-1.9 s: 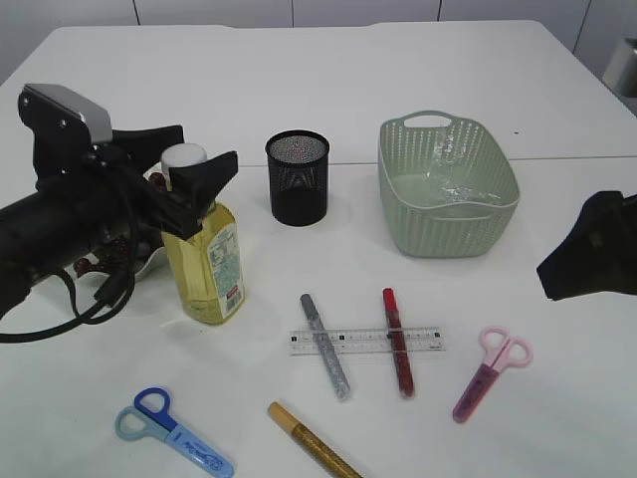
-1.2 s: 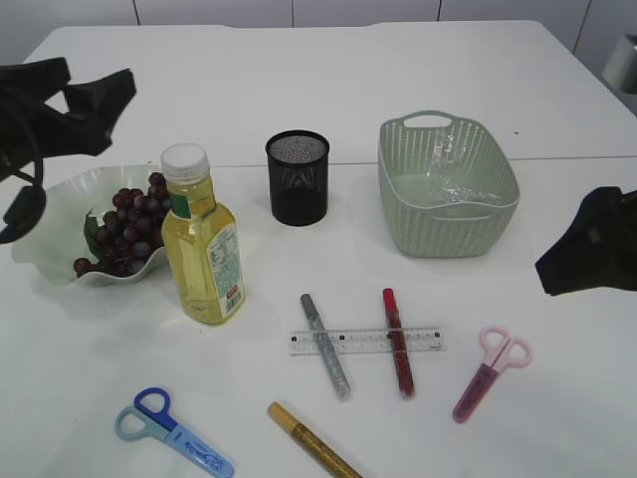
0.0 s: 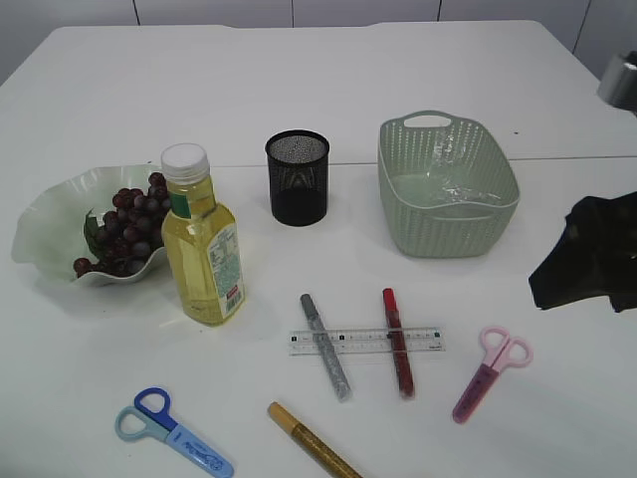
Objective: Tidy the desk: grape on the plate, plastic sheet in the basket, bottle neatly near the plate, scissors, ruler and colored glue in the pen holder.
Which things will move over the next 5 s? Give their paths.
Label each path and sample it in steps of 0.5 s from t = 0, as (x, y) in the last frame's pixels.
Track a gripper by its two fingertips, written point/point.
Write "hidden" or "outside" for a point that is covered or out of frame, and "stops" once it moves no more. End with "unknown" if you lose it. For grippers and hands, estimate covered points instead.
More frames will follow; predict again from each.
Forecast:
pink scissors: (493, 372) (493, 372) (493, 372) (493, 372) (493, 372) (493, 372) (493, 374) (494, 377) (498, 360) (458, 279) (407, 157)
robot's right gripper: (538, 297)/(602, 299) (488, 301)/(548, 326) (476, 337)/(529, 371) (467, 353)/(518, 384) (470, 361)/(521, 391) (469, 365)/(519, 395) (484, 374)/(503, 385) (485, 375)/(502, 385) (488, 360)/(505, 369) (459, 278)/(475, 287) (390, 143)/(403, 149)

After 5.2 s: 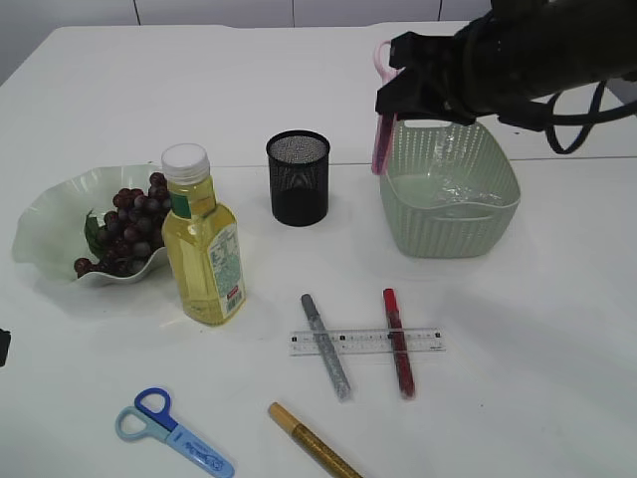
pink scissors: (386, 106) (341, 63) (301, 67) (289, 114) (292, 176) (297, 185) stops
robot's left gripper: outside outside outside outside outside outside outside outside outside/(5, 378) outside/(33, 396) outside
robot's right gripper: (379, 103)/(392, 108) (327, 65)/(338, 67) (292, 72)/(301, 70) (283, 117)/(291, 111) (279, 129)/(293, 118) (295, 80)/(313, 73) (353, 30)/(380, 29) (445, 182)/(476, 174) (524, 284)/(556, 269) stops

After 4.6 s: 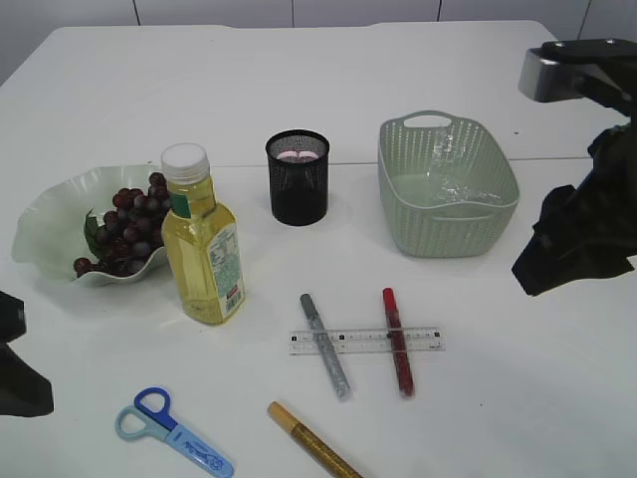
robot's left gripper: outside/(41, 399) outside outside outside/(47, 384) outside outside outside outside (14, 434)/(74, 423) (94, 418)/(144, 374) (113, 431)/(159, 393)

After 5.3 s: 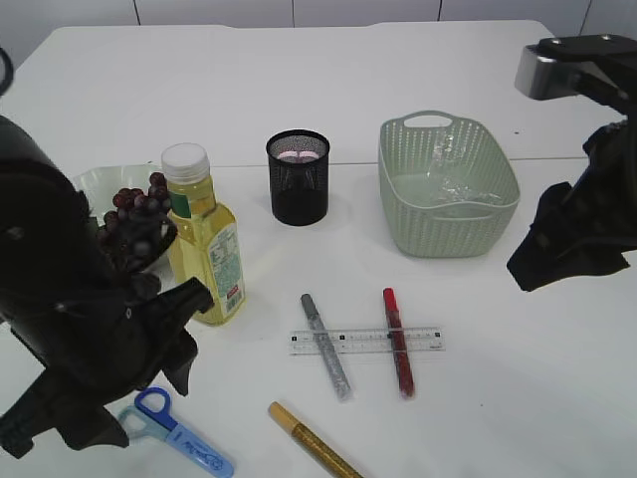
blue scissors: (172, 432) (172, 432) (172, 432) (172, 432) (172, 432) (172, 433) (170, 434) (168, 436) (156, 412) (142, 354) (143, 268)
robot's left gripper: (127, 433)/(177, 389) (155, 453)/(204, 403) (156, 442)/(200, 392) (161, 457)/(205, 408) (165, 463)/(207, 415) (169, 462)/(199, 428) (168, 463)/(182, 448) (163, 463)/(177, 449) (156, 423)/(171, 410) (129, 367)/(146, 353) (85, 277)/(103, 264)

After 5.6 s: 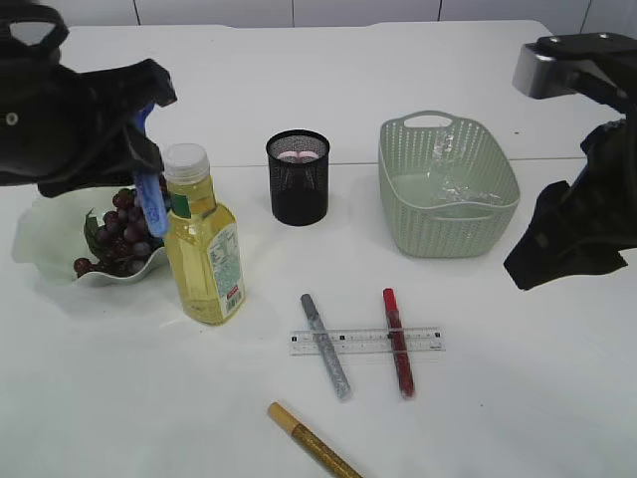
blue scissors: (143, 165) (212, 111) (274, 81) (296, 82) (298, 81) (297, 85) (301, 93) (303, 100) (305, 106) (306, 114) (304, 140)
robot's left gripper: (137, 167)/(154, 159) (207, 100)/(223, 93) (283, 89)/(296, 84) (294, 87)/(306, 82) (296, 92)/(308, 89) (293, 92)/(303, 90) (298, 95)/(308, 94) (309, 103)/(319, 103) (305, 98)/(315, 98) (295, 96)/(312, 97) (293, 96)/(313, 97)

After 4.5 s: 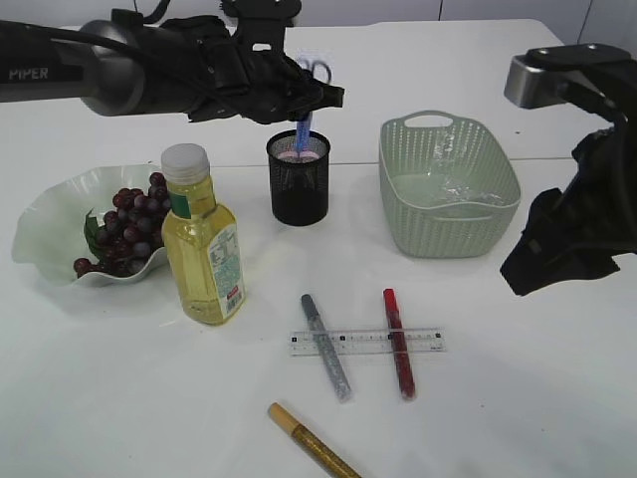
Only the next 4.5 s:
blue scissors: (307, 113) (304, 139) (301, 166) (300, 181) stops
robot's left gripper: (295, 96)/(312, 97) (293, 96)/(313, 97) (245, 53)/(267, 52) (174, 61)/(198, 66) (69, 49)/(97, 55) outside outside outside outside outside
robot's right gripper: (512, 282)/(541, 266) (512, 282)/(541, 266) (512, 281)/(540, 265) (511, 279)/(539, 263) (512, 251)/(540, 235) (496, 263)/(522, 243) (447, 338)/(457, 307) (397, 300)/(400, 268) (370, 339)/(369, 298) (368, 363)/(365, 323)

